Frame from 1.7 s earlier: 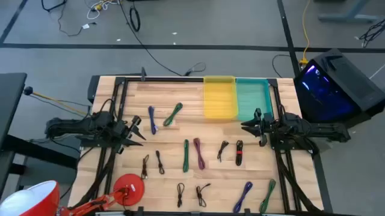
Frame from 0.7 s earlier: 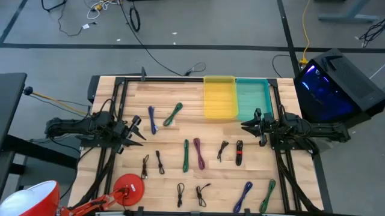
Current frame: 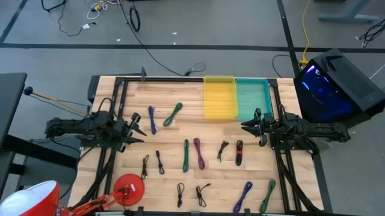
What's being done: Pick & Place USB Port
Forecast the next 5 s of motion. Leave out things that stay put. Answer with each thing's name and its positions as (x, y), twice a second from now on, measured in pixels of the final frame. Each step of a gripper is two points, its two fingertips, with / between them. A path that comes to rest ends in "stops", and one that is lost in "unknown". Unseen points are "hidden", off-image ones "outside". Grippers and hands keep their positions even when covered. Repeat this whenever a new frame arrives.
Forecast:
blue-purple coiled cable: (153, 120) (153, 120) (153, 120) (153, 120) (153, 120) (153, 120) (151, 120) (162, 108) (180, 109) (193, 113) (197, 115)
robot's left gripper: (147, 136)/(145, 141) (150, 124)/(149, 129) (151, 110)/(153, 113) (153, 115)/(155, 117) (150, 114)/(154, 117) (149, 117)/(153, 119) (150, 119)/(152, 120) (163, 106)/(164, 107) (185, 105)/(185, 106) (198, 112)/(198, 113) (199, 113)/(200, 113)
robot's right gripper: (241, 127)/(241, 124) (242, 126)/(242, 122) (250, 108)/(250, 106) (245, 116)/(245, 113) (245, 117)/(245, 114) (245, 118)/(245, 115) (245, 120)/(244, 117) (244, 118)/(244, 115) (245, 115)/(245, 112) (217, 117)/(217, 113) (201, 119)/(200, 115)

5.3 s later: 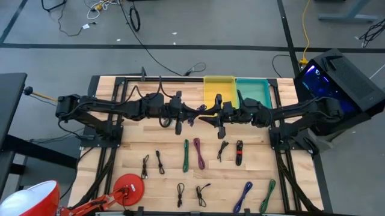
blue-purple coiled cable: (197, 115) (196, 115) (195, 116) (194, 116) (195, 114) (205, 106) (220, 95) (228, 94) (216, 96) (210, 99) (210, 99)
robot's left gripper: (199, 112)/(199, 113) (194, 110)/(194, 111) (194, 113)/(195, 114) (197, 113)/(197, 114) (196, 113)/(196, 116) (186, 112)/(186, 117) (172, 113)/(173, 117) (172, 113)/(173, 117) (171, 108)/(173, 112) (172, 103)/(174, 107) (173, 104)/(175, 107)
robot's right gripper: (199, 118)/(199, 114) (199, 114)/(199, 110) (199, 113)/(199, 109) (196, 112)/(196, 108) (188, 112)/(188, 111) (200, 102)/(200, 101) (217, 85)/(218, 85) (225, 87)/(225, 87) (219, 87)/(224, 85) (210, 91)/(214, 86) (208, 105)/(211, 100)

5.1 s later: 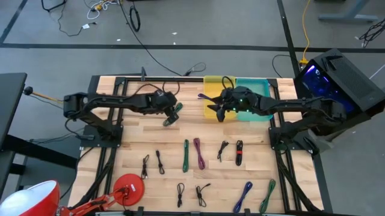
green coiled cable: (173, 115) (175, 116) (176, 117) (177, 118) (178, 118) (178, 118) (180, 115) (189, 105) (196, 106) (200, 106) (204, 103)
robot's left gripper: (172, 105)/(174, 108) (171, 113)/(173, 116) (173, 113)/(175, 116) (176, 117)/(178, 119) (176, 117)/(179, 120) (177, 119)/(179, 121) (177, 117)/(178, 118) (188, 104)/(189, 105) (194, 107)/(195, 107) (200, 112)/(200, 113) (194, 110)/(196, 116)
robot's right gripper: (207, 106)/(210, 100) (203, 111)/(206, 105) (204, 110)/(206, 104) (204, 110)/(206, 104) (204, 110)/(206, 104) (203, 111)/(206, 104) (204, 110)/(207, 103) (202, 107)/(204, 101) (202, 107)/(202, 100) (202, 105)/(203, 99) (206, 97)/(206, 97)

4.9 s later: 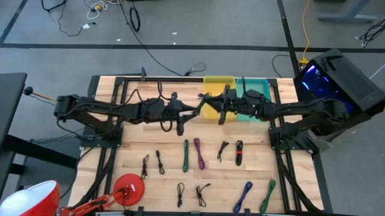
green coiled cable: (202, 104) (217, 95) (223, 100) (223, 102) stops
robot's left gripper: (196, 110)/(197, 116) (185, 112)/(187, 118) (185, 111)/(187, 117) (185, 112)/(187, 117) (177, 122)/(179, 127) (175, 130)/(177, 135) (174, 137)/(176, 142) (172, 145)/(174, 150) stops
robot's right gripper: (205, 99)/(205, 99) (219, 90)/(219, 90) (222, 96)/(222, 96) (216, 96)/(221, 91) (209, 101)/(212, 95) (212, 127)/(214, 120) (231, 148)/(235, 142) (238, 150)/(243, 146) (238, 151)/(243, 147) (239, 153)/(244, 149) (242, 148)/(242, 148)

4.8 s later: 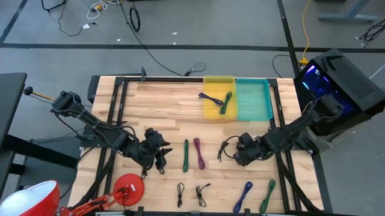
black cable with red strap: (240, 153) hidden hidden hidden hidden (251, 92) (252, 95) (253, 99) stops
robot's left gripper: (171, 144)/(173, 149) (171, 143)/(173, 149) (172, 145)/(175, 150) (181, 153)/(183, 158) (180, 159)/(182, 164) stops
robot's right gripper: (241, 151)/(242, 150) (245, 134)/(246, 133) (263, 105)/(263, 105) (263, 98)/(263, 98) (255, 94)/(255, 94) (255, 90)/(255, 90) (255, 91)/(256, 91) (243, 100)/(250, 97) (227, 132)/(231, 126) (224, 160)/(222, 154) (222, 157)/(219, 151)

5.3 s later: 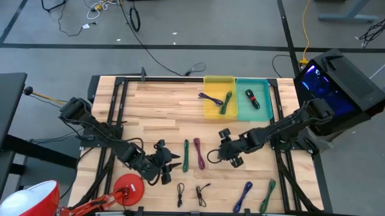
thin black USB cable: (223, 150) (223, 150) hidden hidden hidden hidden hidden hidden (257, 97) (255, 96) (253, 95)
robot's right gripper: (222, 152)/(220, 147) (224, 155)/(220, 148) (223, 152)/(222, 151) (215, 139)/(215, 139) (229, 109)/(230, 109) (248, 97)/(249, 97) (254, 95)/(254, 95) (257, 92)/(258, 92) (257, 93)/(261, 92) (237, 97)/(242, 95) (224, 130)/(227, 126)

